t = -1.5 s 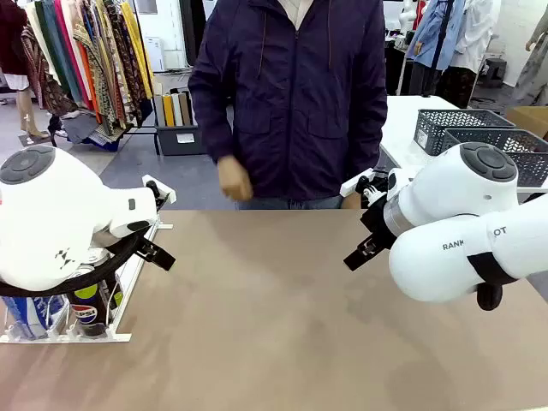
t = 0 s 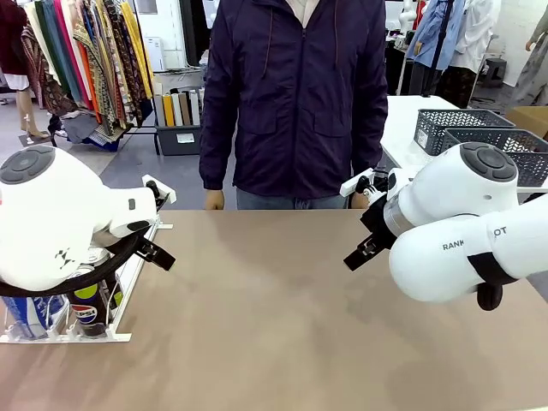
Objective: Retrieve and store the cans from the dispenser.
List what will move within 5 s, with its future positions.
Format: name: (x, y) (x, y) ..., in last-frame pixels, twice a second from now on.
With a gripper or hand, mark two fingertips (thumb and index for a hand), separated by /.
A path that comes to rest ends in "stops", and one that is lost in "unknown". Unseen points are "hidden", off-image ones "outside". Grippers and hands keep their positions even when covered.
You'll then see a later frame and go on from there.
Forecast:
gray perforated plastic basket: (498, 157) (498, 157) (498, 157) (498, 157) (488, 158) (478, 160) (479, 181) (454, 237) (450, 265) stops
hand on the left: (221, 211)/(216, 219) (262, 208)/(257, 215) (304, 205)/(299, 212) (345, 202)/(340, 208) (384, 180)/(387, 188) (423, 158)/(435, 168) (418, 157)/(434, 173) (389, 185)/(391, 207) (381, 201)/(378, 225) (334, 190)/(338, 199) (231, 213)/(227, 222)
hand on the right: (354, 208)/(359, 217) (362, 198)/(367, 207) (370, 188)/(375, 198) (378, 177)/(383, 188) (396, 156)/(398, 166) (413, 135)/(413, 144) (438, 140)/(437, 147) (443, 185)/(446, 185) (449, 207)/(454, 203) (414, 185)/(427, 193) (342, 209)/(347, 218)
robot's left gripper: (171, 268)/(143, 251) (180, 272)/(152, 256) (146, 226)/(123, 236) outside outside outside outside (40, 223)/outside (61, 241)/(13, 238) (70, 246)/(20, 245) (94, 278)/(43, 278)
robot's right gripper: (384, 255)/(356, 275) (379, 265)/(351, 284) (409, 241)/(398, 228) outside outside outside stops

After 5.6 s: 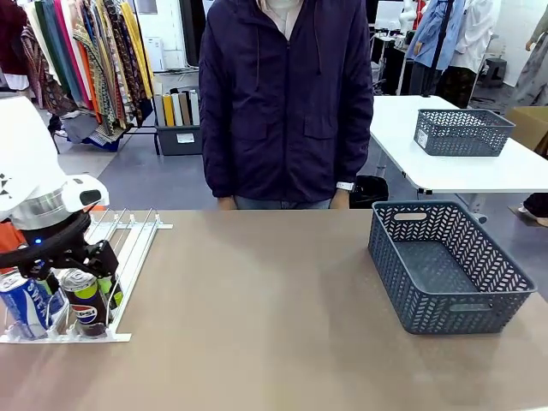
black Pepsi can: (86, 301) (87, 302) (87, 302) (64, 278) (30, 224) (11, 187) (76, 187) (222, 195) (290, 246) (278, 274) (278, 282)
black Pepsi can: (102, 279) (102, 279) (102, 279) (99, 285) (92, 295) (86, 301) stops
hand on the left: (235, 213)/(230, 222) (232, 214)/(228, 222) (237, 212)/(232, 221) (258, 212)/(252, 221) (269, 210)/(263, 220) stops
hand on the right: (332, 210)/(337, 219) (337, 211)/(342, 220) (341, 209)/(346, 218) (352, 208)/(357, 217) (359, 208)/(364, 217) stops
robot's left gripper: (107, 290)/(59, 290) (108, 292)/(67, 292) (103, 293)/(72, 293) (89, 279)/(57, 278) (17, 185)/outside (2, 167)/outside (27, 165)/outside (259, 190)/(232, 184) (304, 248)/(279, 237) (291, 276)/(268, 264) (293, 280)/(267, 267)

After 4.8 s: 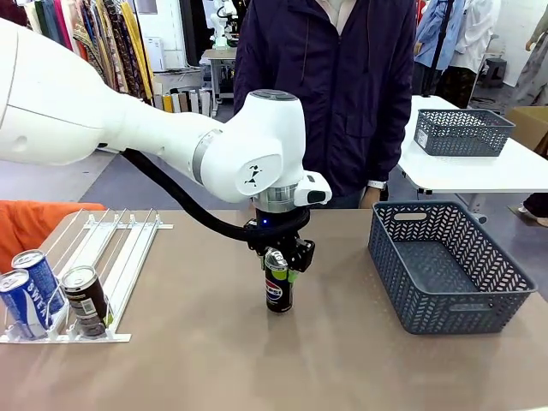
black Pepsi can: (278, 281) (278, 283) (278, 283) (278, 283) (278, 283) (280, 283) (379, 204) (418, 225) (433, 233) stops
hand on the left: (268, 210)/(263, 219) (270, 209)/(264, 218) (279, 213)/(264, 224) (288, 217)/(264, 229) (297, 221)/(265, 235) (302, 275)/(279, 282) (384, 173)/(396, 192) (417, 202)/(440, 221) (380, 193)/(394, 206) (285, 200)/(281, 208) (241, 215)/(235, 223)
hand on the right: (361, 208)/(366, 218) (361, 208)/(366, 218) (366, 209)/(371, 218) (371, 210)/(376, 219) (376, 212)/(381, 220) (368, 205)/(373, 214) outside (364, 204)/(369, 212) (362, 207)/(367, 216) (352, 210)/(357, 219) (345, 210)/(350, 219)
robot's left gripper: (292, 281)/(269, 269) (297, 259)/(261, 244) (220, 153)/(178, 163) outside outside outside outside outside (74, 254)/(30, 256) (85, 252)/(44, 252) (98, 275)/(53, 277)

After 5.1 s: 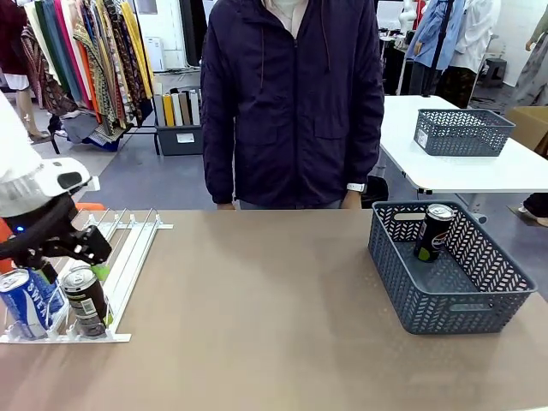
black Pepsi can: (86, 301) (86, 301) (86, 301) (85, 302) (77, 277) (34, 220) (30, 216) (140, 229) (277, 243) (286, 262) (288, 273)
hand on the left: (235, 217)/(230, 225) (241, 220)/(235, 229) (235, 220)/(230, 229) (238, 219)/(233, 228) (240, 220)/(235, 229) (243, 219)/(238, 227) (251, 217)/(246, 226) (261, 214)/(256, 223) (271, 212)/(266, 220) stops
hand on the right: (343, 210)/(348, 219) (346, 215)/(351, 223) (347, 211)/(352, 220) (348, 209)/(353, 218) (350, 206)/(355, 216) (350, 206)/(355, 216) (353, 208)/(358, 217) (360, 209)/(366, 218) (369, 208)/(374, 218) stops
robot's left gripper: (103, 278)/(57, 280) (111, 295)/(67, 297) (110, 298)/(69, 299) (102, 299)/(71, 300) (94, 276)/(62, 276) (37, 197)/outside (34, 205)/outside (168, 215)/(135, 215) (292, 243)/(265, 237) (307, 272)/(281, 262) (301, 277)/(276, 268)

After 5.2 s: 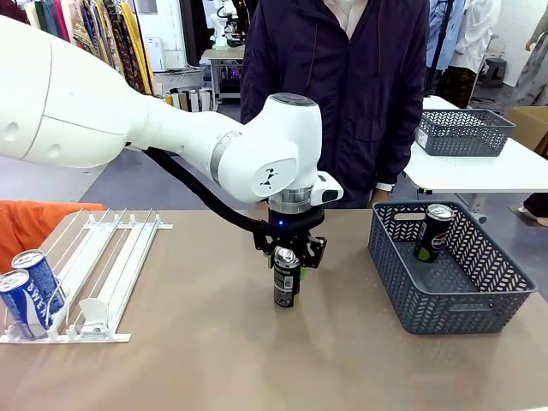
black Pepsi can: (288, 276) (288, 276) (288, 276) (291, 273) (340, 243) (404, 207) (403, 219) (401, 230) stops
hand on the left: (274, 212)/(268, 220) (297, 198)/(292, 208) (314, 196)/(304, 207) (309, 228)/(291, 242) (351, 212)/(347, 231) (397, 178)/(396, 195) (353, 180)/(354, 193) (309, 183)/(312, 192) (271, 204)/(267, 212) (272, 207)/(266, 215) (295, 202)/(291, 214)
hand on the right: (371, 208)/(376, 218) (372, 209)/(377, 218) (373, 210)/(378, 219) (374, 209)/(379, 218) (373, 207)/(379, 217) (369, 207)/(375, 216) (362, 208)/(367, 217) (354, 210)/(359, 218) (347, 209)/(352, 218) (350, 207)/(355, 215) (371, 203)/(380, 210)
robot's left gripper: (304, 278)/(275, 267) (308, 255)/(269, 243) (220, 168)/(176, 184) (19, 155)/(4, 198) outside outside outside (7, 226)/outside (14, 240)/outside (31, 246)/outside (36, 267)/outside

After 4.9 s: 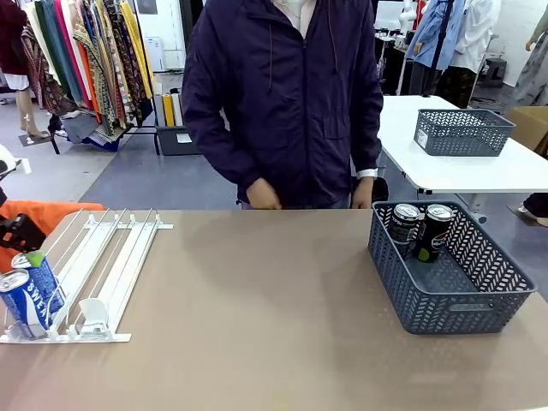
gray perforated plastic basket: (450, 266) (450, 266) (460, 251) (485, 205) (496, 164) (495, 157) stops
black Pepsi can: (433, 233) (433, 233) (439, 220) (454, 182) (463, 151) (466, 146) stops
black Pepsi can: (401, 232) (401, 232) (410, 220) (439, 187) (466, 158) (474, 154) stops
blue Pocari Sweat can: (25, 304) (25, 304) (25, 304) (24, 304) (23, 305) (17, 296) hidden hidden hidden hidden (240, 241)
blue Pocari Sweat can: (39, 283) (39, 283) (39, 283) (39, 283) (39, 283) (39, 283) (31, 296) (25, 304) stops
hand on the left: (280, 205)/(274, 214) (356, 189)/(357, 212) (391, 202)/(392, 226) (426, 176)/(438, 195) (466, 151)/(483, 164) (467, 154)/(478, 164) (388, 184)/(389, 193) (313, 206)/(309, 214) (271, 214)/(266, 223) (298, 206)/(295, 216) (372, 187)/(371, 199)
hand on the right: (354, 205)/(360, 212) (441, 192)/(463, 203) (447, 192)/(462, 195) (446, 156)/(455, 162) (444, 129)/(447, 136) (444, 125)/(438, 136) (406, 163)/(406, 174) (370, 194)/(378, 203) (355, 203)/(362, 212) (359, 194)/(364, 203) (374, 171)/(378, 181)
robot's left gripper: (37, 263)/outside (40, 286)/outside (40, 301)/outside (42, 302)/outside (36, 298)/(7, 299) (34, 296)/(5, 298) outside outside outside (68, 209)/(37, 215) (252, 233)/(226, 231)

